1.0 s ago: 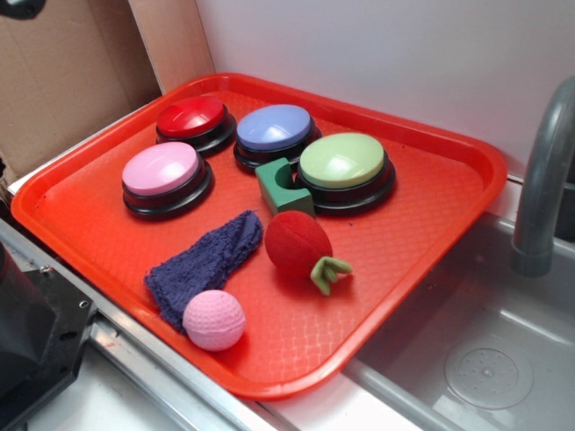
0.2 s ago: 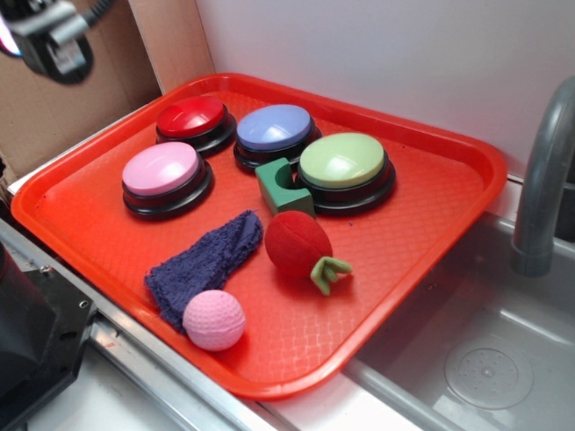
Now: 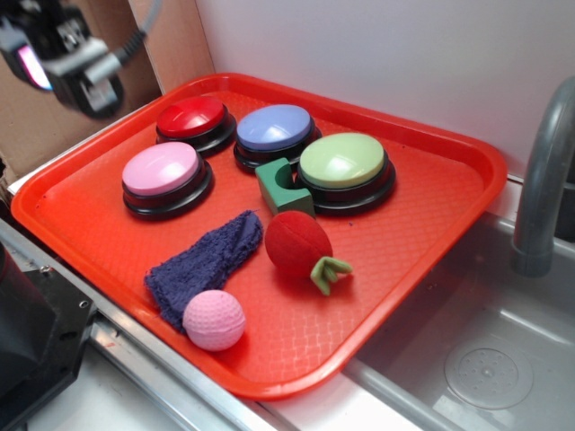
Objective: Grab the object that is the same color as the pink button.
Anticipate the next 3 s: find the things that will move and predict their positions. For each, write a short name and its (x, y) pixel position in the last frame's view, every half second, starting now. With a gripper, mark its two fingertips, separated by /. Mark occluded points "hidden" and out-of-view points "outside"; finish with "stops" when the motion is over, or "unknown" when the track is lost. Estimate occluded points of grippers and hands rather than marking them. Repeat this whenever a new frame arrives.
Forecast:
pink dimpled ball: (214, 321) (214, 321) (214, 321) (213, 320) (207, 314) (201, 298) (181, 214)
robot's right gripper: (62, 91)/(105, 111) (134, 179)/(183, 206) (190, 263)/(243, 304) (207, 308)/(262, 354) (197, 314)/(245, 353) (195, 315)/(229, 344) (179, 215)/(212, 233)

